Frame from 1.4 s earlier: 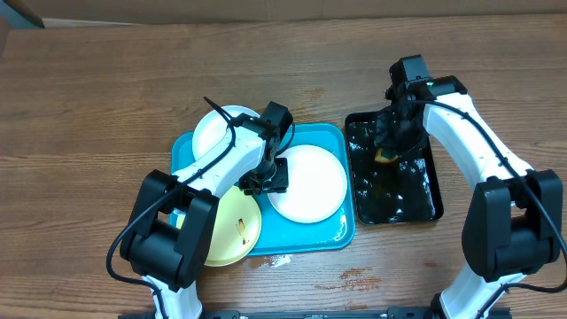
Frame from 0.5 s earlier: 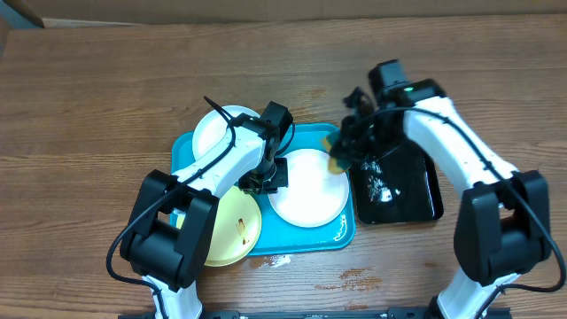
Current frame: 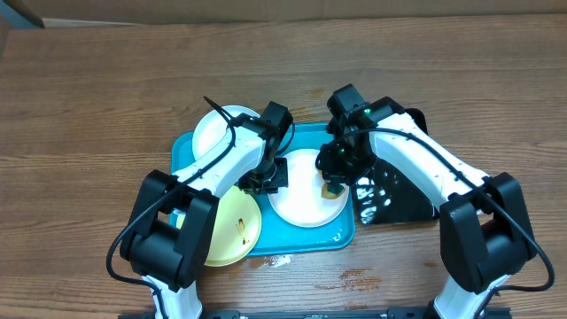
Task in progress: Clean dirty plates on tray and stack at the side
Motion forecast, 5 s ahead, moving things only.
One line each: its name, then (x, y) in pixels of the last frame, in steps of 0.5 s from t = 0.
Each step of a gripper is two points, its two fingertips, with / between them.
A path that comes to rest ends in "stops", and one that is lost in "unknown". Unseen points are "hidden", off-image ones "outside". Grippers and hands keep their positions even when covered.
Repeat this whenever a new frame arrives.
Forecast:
pale pink plate: (308, 188) (308, 188) (308, 188) (308, 188) (307, 186) (306, 183) (304, 180) (302, 167) (312, 136) (339, 113) (376, 97)
green and yellow sponge: (331, 185) (332, 187) (332, 188) (329, 190) (341, 187) (365, 179) (388, 171) (403, 172) (403, 172) (403, 167) (403, 167)
robot's left gripper: (267, 192)/(270, 192) (267, 192)/(270, 192) (267, 192)/(270, 192) (268, 192)/(270, 192) (269, 192)/(269, 192) (267, 192)/(269, 192) (266, 186)/(266, 186) (265, 162)/(265, 162) (271, 133)/(272, 133) (300, 112)/(300, 112) (340, 94)/(340, 94)
robot's right gripper: (329, 181)/(330, 181) (334, 184)/(335, 184) (332, 181)/(332, 181) (331, 190)/(332, 191) (358, 156)/(358, 157) (388, 154)/(388, 154) (398, 161)/(400, 162) (403, 164)/(408, 165) (402, 165)/(414, 168) (407, 141)/(438, 152) (439, 136)/(472, 154)

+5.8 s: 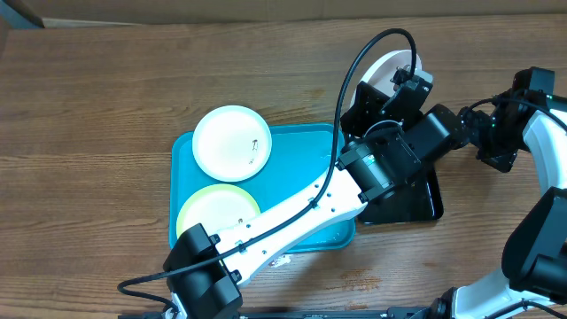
pale pink plate: (387, 86) (345, 80) (268, 73) (191, 66) (125, 115) (117, 124) stops
white plate: (231, 144) (231, 144) (231, 144) (231, 144) (231, 144) (231, 144) (231, 144) (231, 144) (231, 144) (235, 144) (256, 150)
robot's left gripper: (361, 85)/(361, 85) (360, 84)/(360, 84) (327, 82)/(327, 82) (143, 76)/(143, 76) (73, 139)/(73, 139) (79, 148)/(92, 136) (117, 116)/(130, 102) (193, 118)/(211, 116) (183, 140)/(201, 137) (197, 147)/(211, 144) (218, 147)/(231, 145)
robot's right gripper: (446, 136)/(482, 158) (444, 135)/(479, 157) (429, 136)/(462, 157) (377, 139)/(413, 151) (362, 141)/(399, 150) (362, 141)/(399, 150) (363, 146)/(400, 154) stops

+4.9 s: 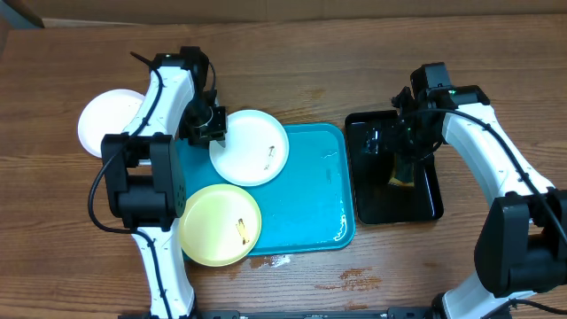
white plate: (249, 148) (284, 158) (304, 169) (303, 171) (302, 172) (301, 170) (297, 166) (292, 167) stops
robot's left gripper: (212, 147)/(225, 145) (249, 150)/(260, 150) (265, 156)/(275, 157) (265, 169)/(265, 169) (259, 180)/(266, 180) (260, 162)/(267, 161) (251, 170)/(258, 170) (249, 167)/(259, 167) (249, 159)/(265, 159) stops
robot's right gripper: (364, 149)/(401, 157) (364, 152)/(401, 160) (368, 158)/(407, 165) (371, 161)/(410, 169) (371, 163)/(411, 171) (372, 164)/(411, 171) (371, 163)/(410, 170) (385, 168)/(417, 175) (392, 179)/(411, 183) (390, 161)/(422, 166) (382, 151)/(404, 157)

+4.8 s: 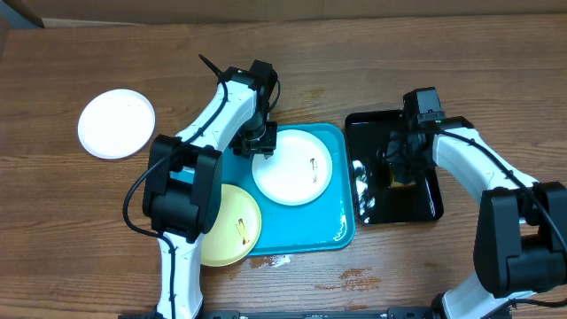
green and yellow sponge: (402, 170) (400, 170) (388, 164) (385, 161) (384, 159) (384, 159) (384, 159) (384, 160) stops
robot's left gripper: (249, 156)/(266, 156) (249, 156)/(266, 156) (247, 156)/(267, 156) (247, 156)/(267, 156) (246, 156)/(269, 156) (246, 156)/(269, 156) (249, 153)/(275, 153) (248, 154)/(277, 153) stops
robot's right gripper: (387, 155)/(408, 158) (383, 155)/(407, 159) (382, 153)/(392, 157) (376, 143)/(402, 148) (368, 139)/(392, 142) (373, 139)/(392, 141) (378, 140)/(386, 140) (373, 152)/(404, 155) (375, 173)/(393, 176) (376, 160)/(398, 164) (372, 163)/(402, 168)

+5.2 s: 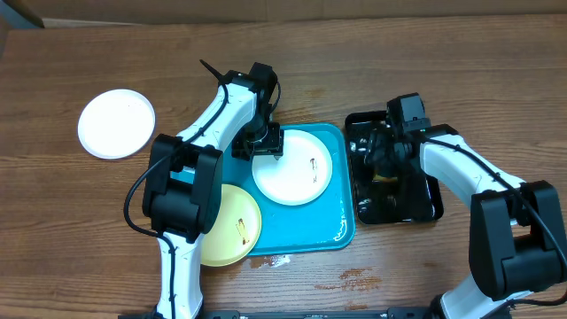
white plate: (292, 167) (292, 167) (292, 167) (292, 167) (292, 167) (292, 167) (297, 165) (304, 161) stops
robot's left gripper: (250, 158)/(277, 157) (250, 157)/(278, 157) (250, 158)/(278, 157) (250, 158)/(278, 157) (249, 158)/(279, 157) (249, 158)/(279, 157) (264, 158)/(265, 158) stops
robot's right gripper: (370, 150)/(400, 155) (374, 146)/(396, 150) (369, 154)/(404, 160) (380, 158)/(391, 159) (395, 142)/(396, 143) (393, 156)/(394, 156) (392, 163)/(393, 163) (390, 158)/(391, 158) (373, 146)/(374, 147) (320, 155)/(320, 155) (306, 163)/(332, 153)

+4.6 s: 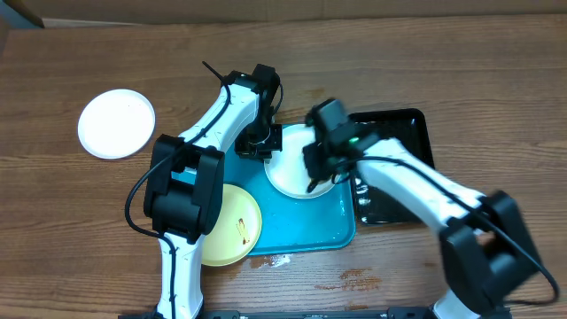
robot's right gripper: (316, 162)/(317, 162) (304, 165)/(336, 153) (314, 173)/(336, 165) (329, 163)/(330, 163) (328, 152)/(328, 152) (330, 151)/(331, 151) (327, 165)/(327, 165) (311, 163)/(311, 163) (320, 149)/(320, 149) (317, 169)/(317, 169) (317, 167)/(318, 167)

